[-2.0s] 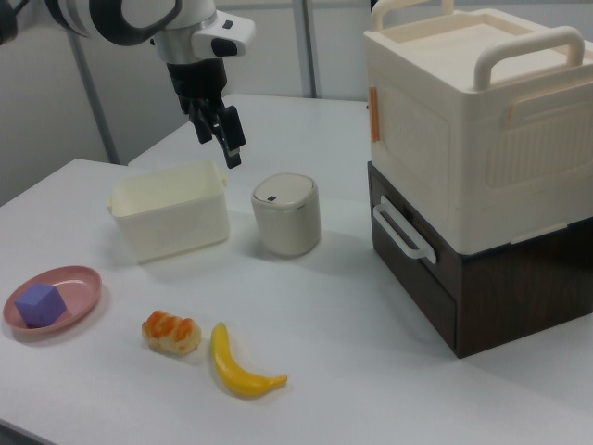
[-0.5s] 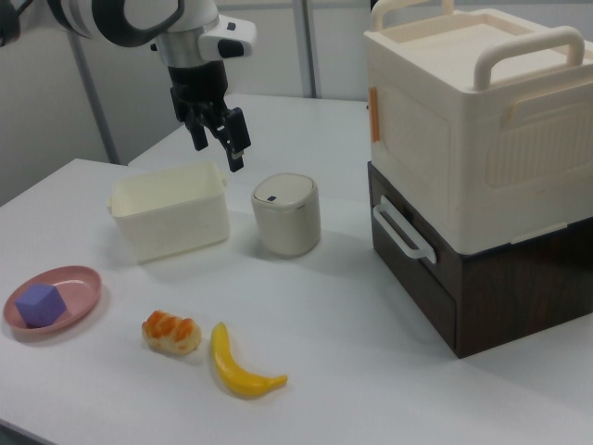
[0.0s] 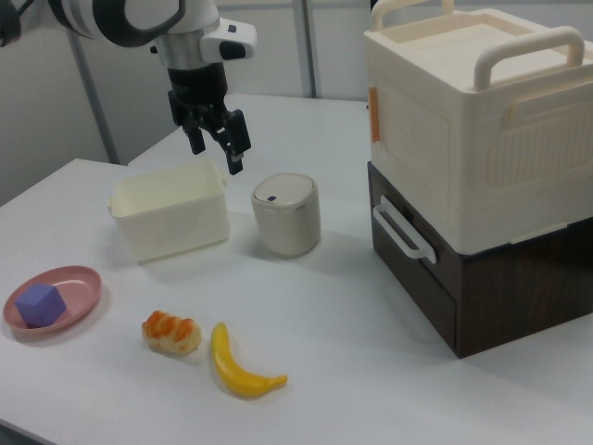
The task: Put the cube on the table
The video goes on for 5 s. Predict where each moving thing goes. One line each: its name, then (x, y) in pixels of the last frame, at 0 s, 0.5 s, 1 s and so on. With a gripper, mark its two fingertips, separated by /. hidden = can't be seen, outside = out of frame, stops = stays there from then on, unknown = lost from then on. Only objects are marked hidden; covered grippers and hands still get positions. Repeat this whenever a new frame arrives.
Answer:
gripper: (239, 172)/(205, 154) (239, 172)/(205, 154) (239, 172)/(205, 155) (239, 173)/(203, 157) (213, 181)/(169, 175) (138, 180)/(96, 178) (63, 207)/(26, 210) (53, 257)/(21, 264) (53, 287)/(22, 296) (55, 296)/(24, 305) (57, 282)/(27, 289)

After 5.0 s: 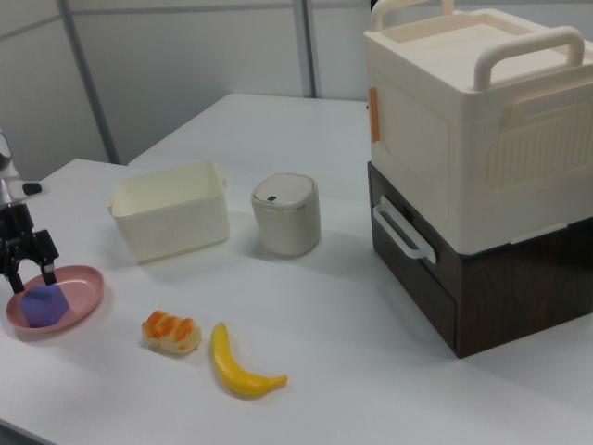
purple cube: (44, 305) (44, 305) (44, 305) (46, 304) (60, 300) (129, 285) (197, 269) (209, 283) (204, 301) stops
gripper: (57, 285)/(27, 292) (57, 278)/(28, 285) (59, 290)/(29, 298) (61, 303)/(35, 310) (61, 300)/(44, 304) (136, 257)/(122, 257) (211, 270)/(200, 266) (221, 268)/(202, 263) (247, 216)/(222, 208) (272, 181)/(243, 157) (247, 154)/(231, 124)

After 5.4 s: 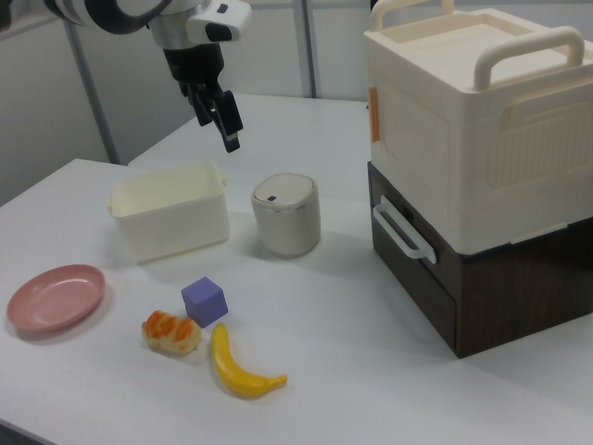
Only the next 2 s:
gripper: (236, 149)/(211, 126) (238, 158)/(203, 141) (234, 160)/(200, 143) (234, 165)/(202, 147) (239, 166)/(206, 148)

